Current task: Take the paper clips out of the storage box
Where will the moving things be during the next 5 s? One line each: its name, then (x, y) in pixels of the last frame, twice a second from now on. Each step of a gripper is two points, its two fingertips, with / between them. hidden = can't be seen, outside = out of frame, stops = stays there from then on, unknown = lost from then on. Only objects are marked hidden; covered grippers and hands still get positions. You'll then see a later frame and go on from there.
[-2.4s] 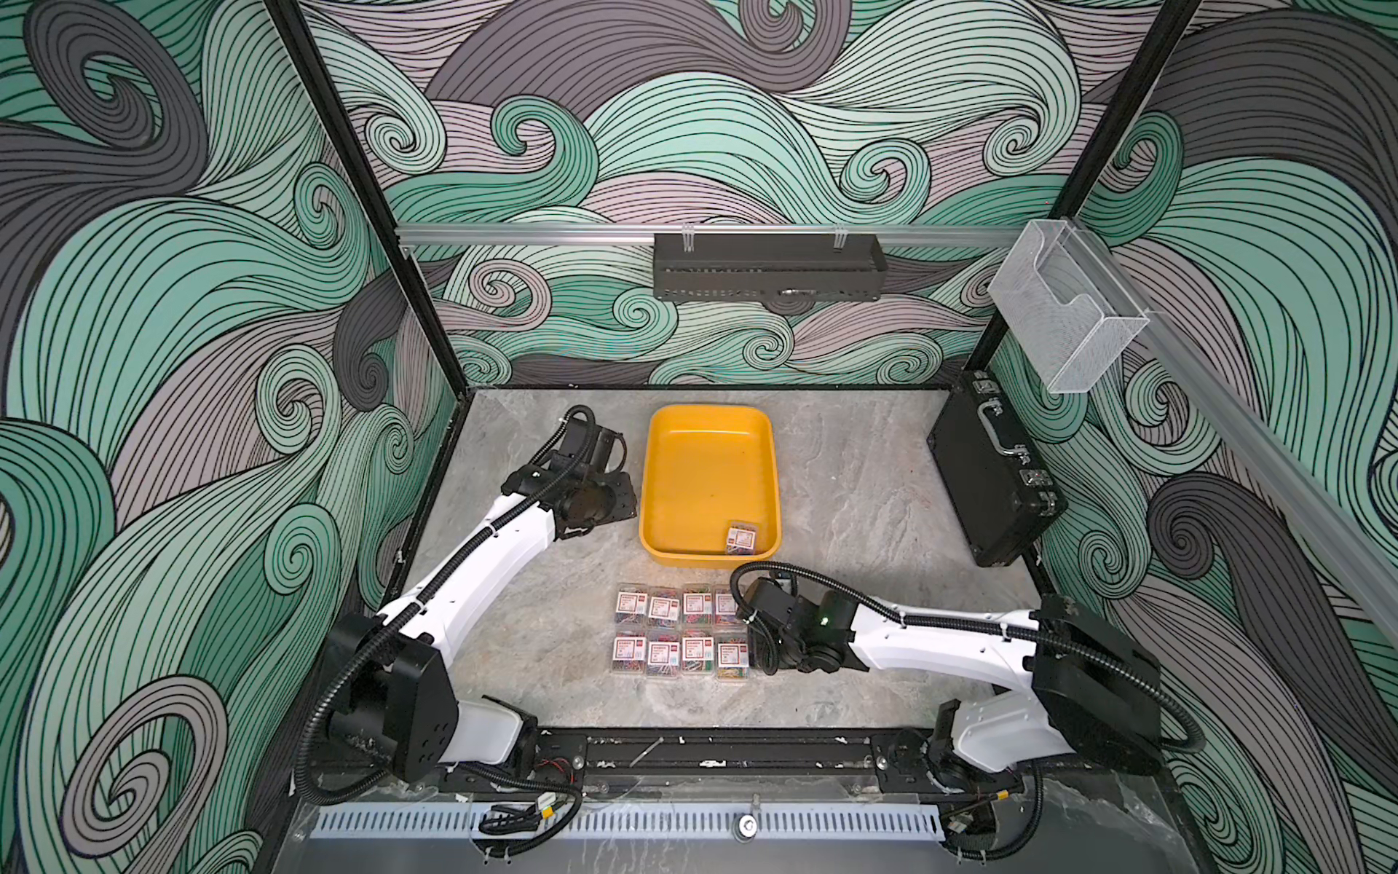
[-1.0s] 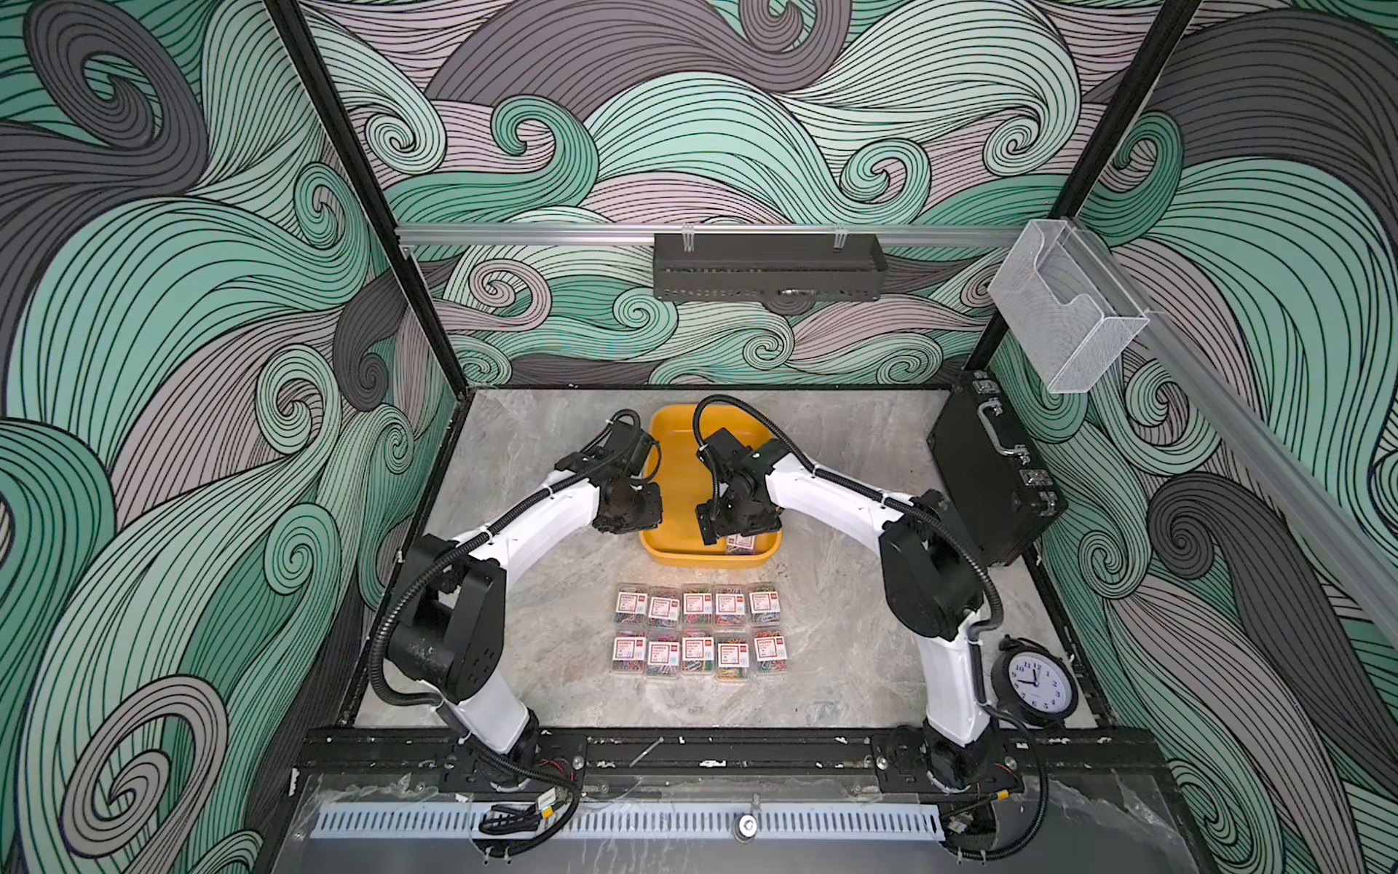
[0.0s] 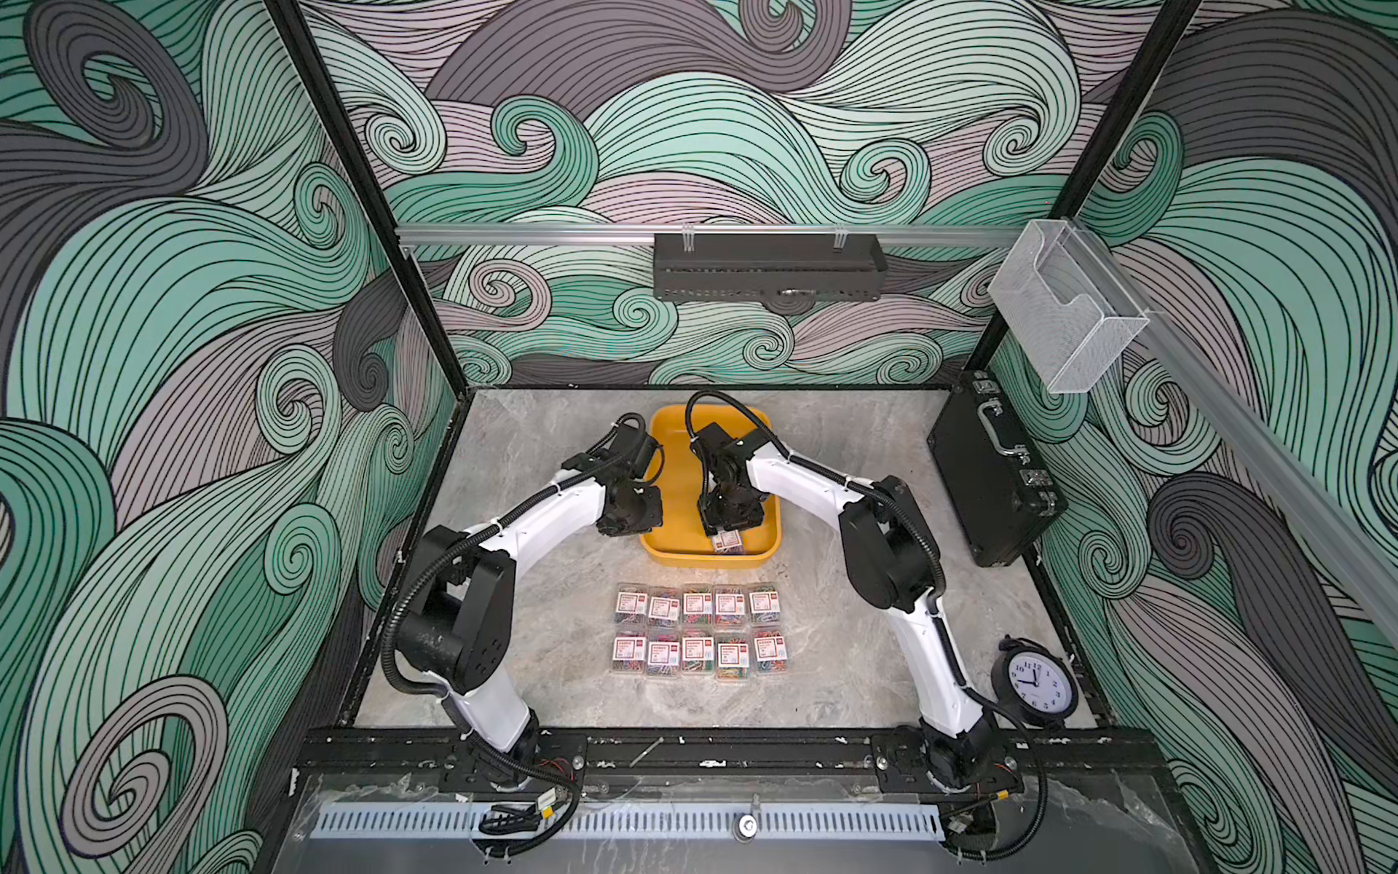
small clear box of paper clips: (727, 538) (730, 516) (723, 487) (716, 487) (716, 494) (716, 494) (716, 494) hidden hidden (708, 500) (709, 500)
robot's left gripper: (643, 525)/(649, 524) (648, 519)/(649, 519) (642, 484)/(643, 484) (636, 466)/(637, 466) (633, 467)/(635, 467) (634, 475)/(637, 475) stops
robot's right gripper: (709, 534)/(737, 528) (714, 500)/(737, 497) (708, 468)/(732, 467) (704, 462)/(737, 466) (680, 462)/(711, 469) (691, 465)/(728, 466) (684, 479)/(721, 477) (660, 493)/(690, 489) (674, 525)/(709, 516) (685, 504)/(725, 503) (682, 487)/(719, 485)

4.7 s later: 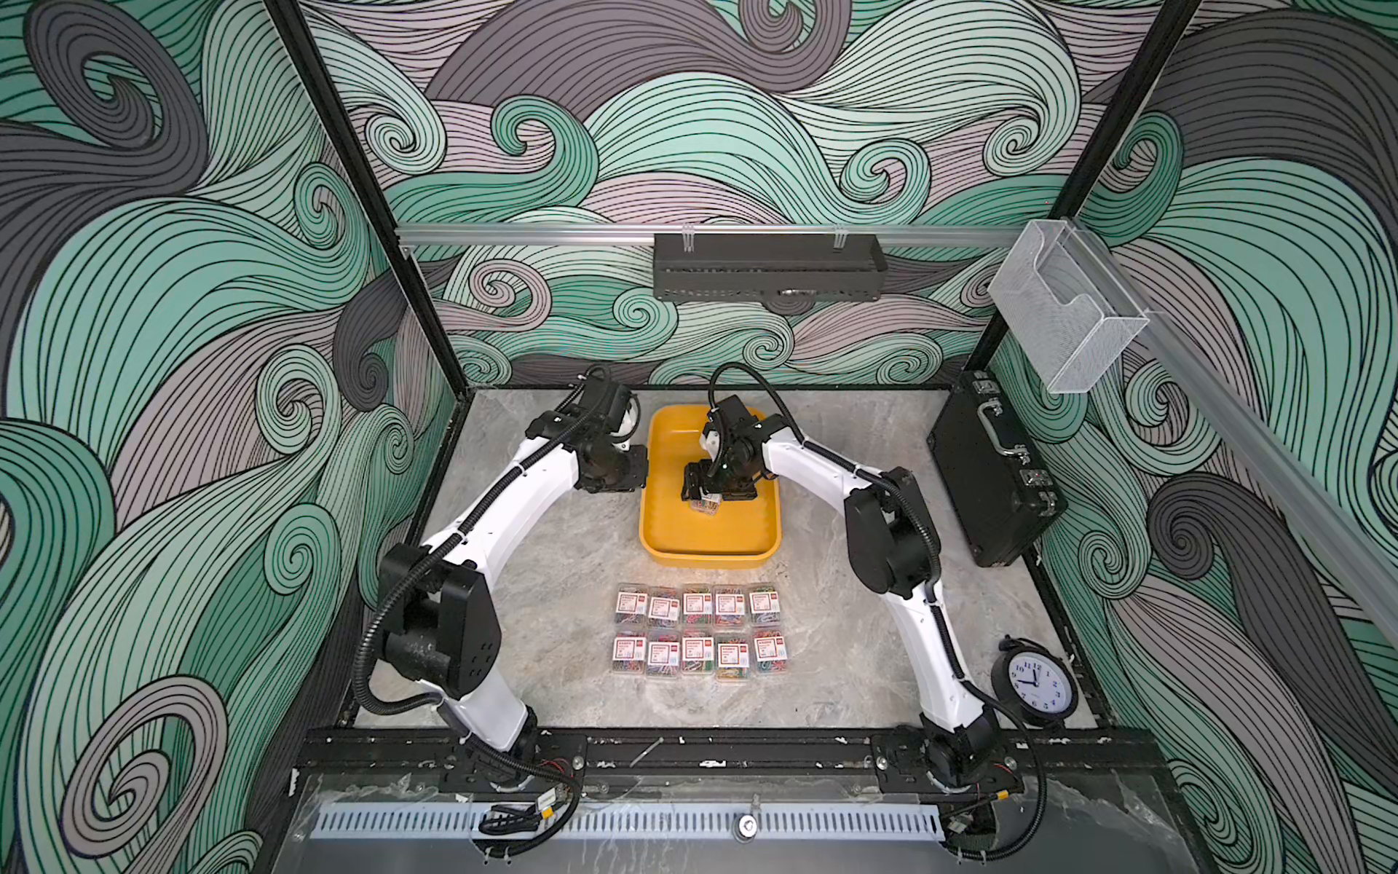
small clear box of paper clips: (708, 500) (710, 500) (712, 500) hidden hidden hidden hidden hidden hidden (800, 627) (800, 627)
robot's left gripper: (635, 481)/(640, 481) (634, 484)/(639, 484) (634, 486)/(638, 486) (633, 489)/(637, 489) (639, 481)/(643, 481) (642, 478)/(646, 478) (641, 478)/(646, 478) (641, 479)/(646, 478) (641, 479)/(648, 478) (605, 451)/(656, 450) (539, 428)/(600, 425)
robot's right gripper: (684, 497)/(722, 497) (686, 496)/(721, 489) (697, 502)/(721, 494) (707, 478)/(732, 470) (778, 532)/(807, 526) (795, 621)/(824, 618) (781, 619)/(809, 619) (782, 625)/(814, 625) (783, 619)/(824, 618) (786, 547)/(843, 547) (840, 478)/(900, 484)

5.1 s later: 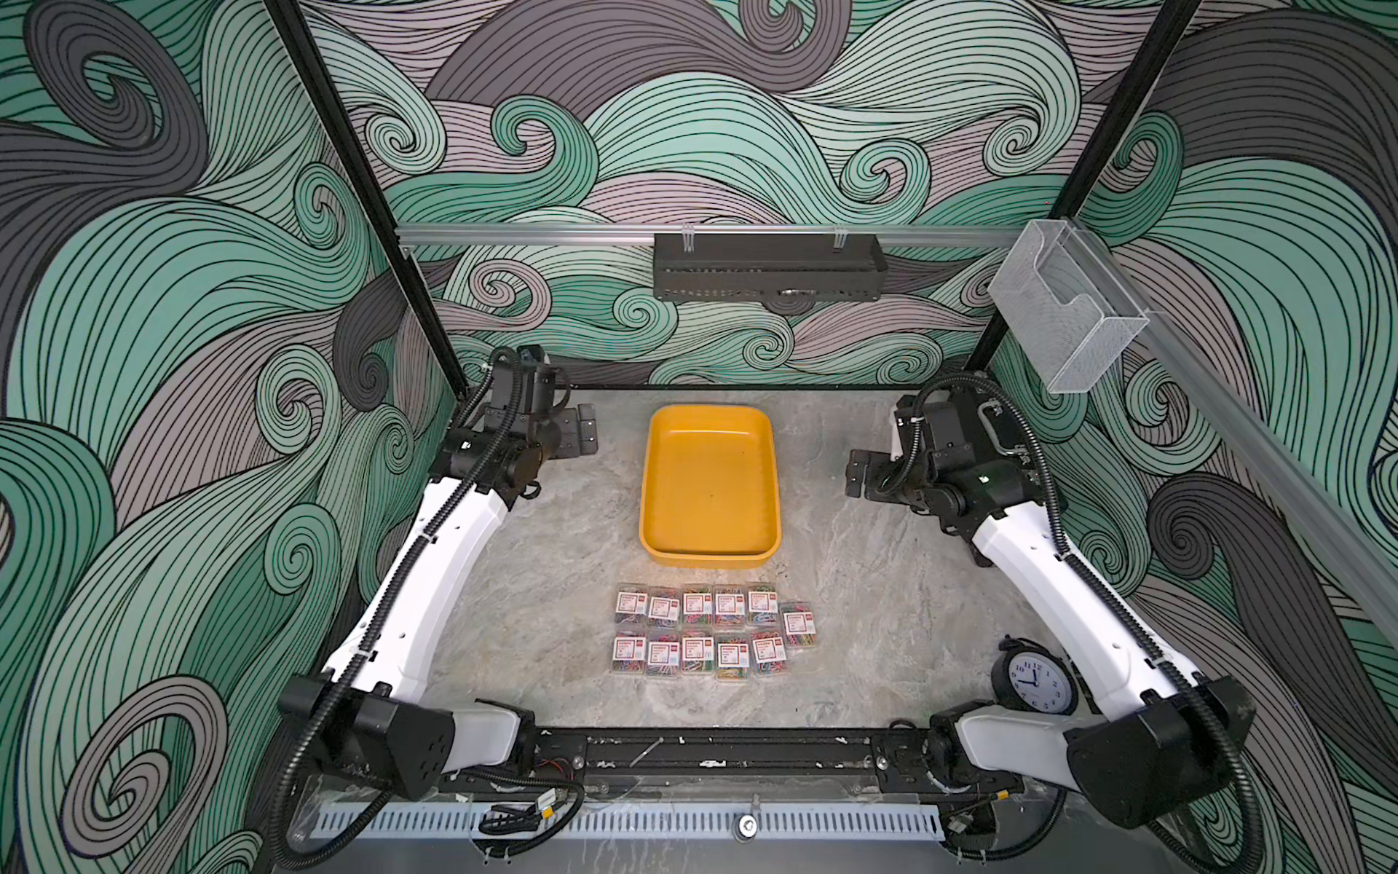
robot's left gripper: (523, 427)/(585, 421) (476, 459)/(537, 447) (472, 503)/(523, 482) (499, 516)/(546, 501) (526, 512)/(573, 509) stops
robot's right gripper: (849, 471)/(909, 478) (878, 448)/(937, 461) (898, 464)/(957, 481) (896, 469)/(953, 484) (899, 471)/(958, 485) (897, 482)/(956, 489) (877, 501)/(932, 503) (859, 506)/(908, 504) stops

